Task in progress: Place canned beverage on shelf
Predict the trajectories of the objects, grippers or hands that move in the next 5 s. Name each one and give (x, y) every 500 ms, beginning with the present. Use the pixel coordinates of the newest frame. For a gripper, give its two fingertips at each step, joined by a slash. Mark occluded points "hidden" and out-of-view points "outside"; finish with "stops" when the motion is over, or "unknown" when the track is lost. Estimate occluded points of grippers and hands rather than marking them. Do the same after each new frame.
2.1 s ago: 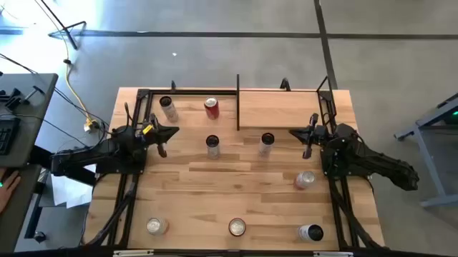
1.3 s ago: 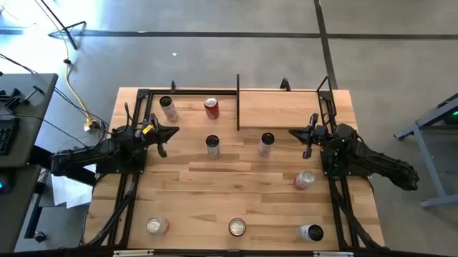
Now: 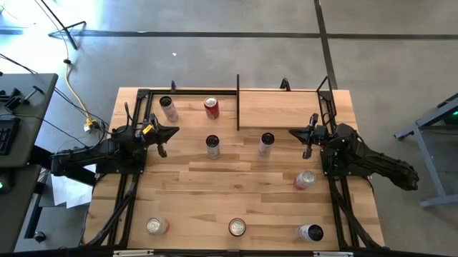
robot's right gripper: (289, 130)/(289, 130) (289, 130)/(289, 130) (291, 127)/(291, 127) (298, 123)/(298, 123) (292, 117)/(292, 117) (275, 120)/(277, 111) (272, 132)/(275, 121) (292, 169)/(303, 163) (301, 180)/(315, 179) (304, 181)/(317, 177) (310, 183)/(311, 170)

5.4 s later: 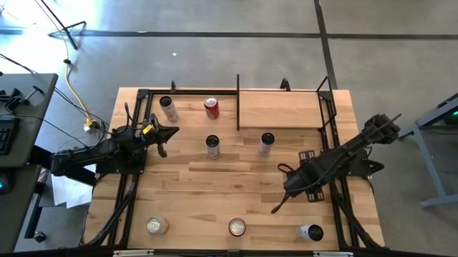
robot's right gripper: (311, 185)/(308, 172) (308, 185)/(305, 171) (306, 184)/(304, 171) (303, 178)/(305, 166) (295, 167)/(302, 158) (295, 172)/(300, 160) (309, 181)/(309, 178) (308, 178)/(310, 167) (308, 176)/(306, 161) stops

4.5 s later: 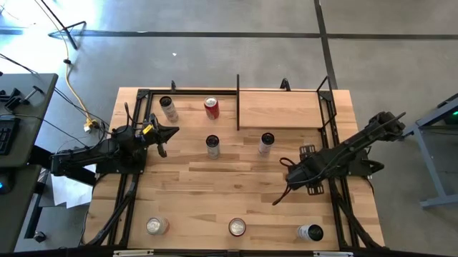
silver and red beverage can: hidden hidden (293, 169) (291, 160) (293, 137) (301, 110) (308, 95) stops
robot's right gripper: (309, 179)/(306, 164) (306, 177)/(303, 162) (298, 171)/(302, 158) (293, 160)/(297, 149) (297, 141)/(303, 130) (303, 106)/(309, 97) (308, 96)/(314, 87) (307, 95)/(313, 86) (306, 96)/(314, 86) (308, 93)/(316, 82) (306, 98)/(311, 95)

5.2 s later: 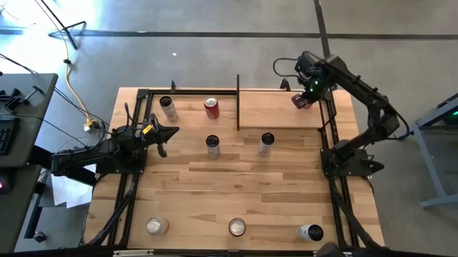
robot's right gripper: (308, 104)/(309, 103) (309, 101)/(309, 101) (309, 98)/(309, 98) (310, 95)/(310, 95) (312, 91)/(312, 91) (313, 91)/(313, 91) (313, 92)/(313, 92) (279, 101)/(279, 101) (246, 144)/(246, 144) (244, 157)/(244, 157) (239, 156)/(239, 156)

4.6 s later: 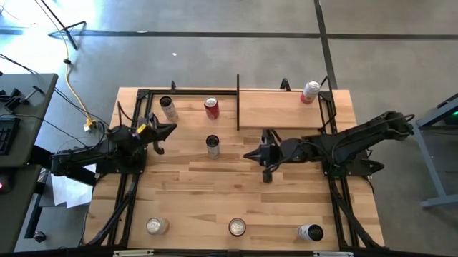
robot's left gripper: (177, 124)/(177, 125) (179, 131)/(179, 131) (191, 137)/(191, 137) (182, 162)/(182, 162) (170, 206)/(170, 206) (157, 232)/(161, 237) (147, 225)/(155, 235) (145, 224)/(149, 228) (152, 224)/(158, 230) (145, 219)/(160, 230) (147, 219)/(161, 229)
robot's right gripper: (243, 156)/(243, 156) (240, 156)/(240, 156) (243, 153)/(243, 153) (250, 151)/(250, 151) (254, 159)/(254, 159) (257, 172)/(257, 172) (257, 182)/(257, 182) stops

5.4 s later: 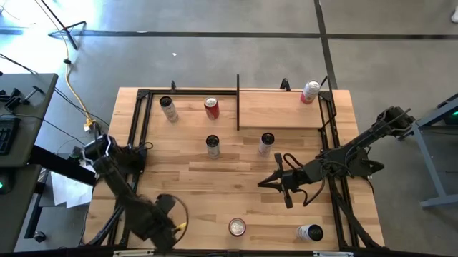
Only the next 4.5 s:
robot's left gripper: (157, 208)/(166, 217) (201, 173)/(206, 184) (223, 156)/(224, 167) (229, 161)/(224, 171) (230, 164)/(223, 174) (234, 164)/(225, 176) (230, 159)/(224, 174) (211, 168)/(211, 177) (212, 179)/(212, 180) (220, 174)/(220, 175)
robot's right gripper: (258, 185)/(258, 185) (258, 186)/(258, 186) (264, 182)/(264, 182) (267, 177)/(267, 177) (265, 174)/(265, 174) (265, 174)/(265, 174) (265, 176)/(265, 170) (262, 177)/(261, 169) (248, 171)/(249, 171) (238, 162)/(239, 162)

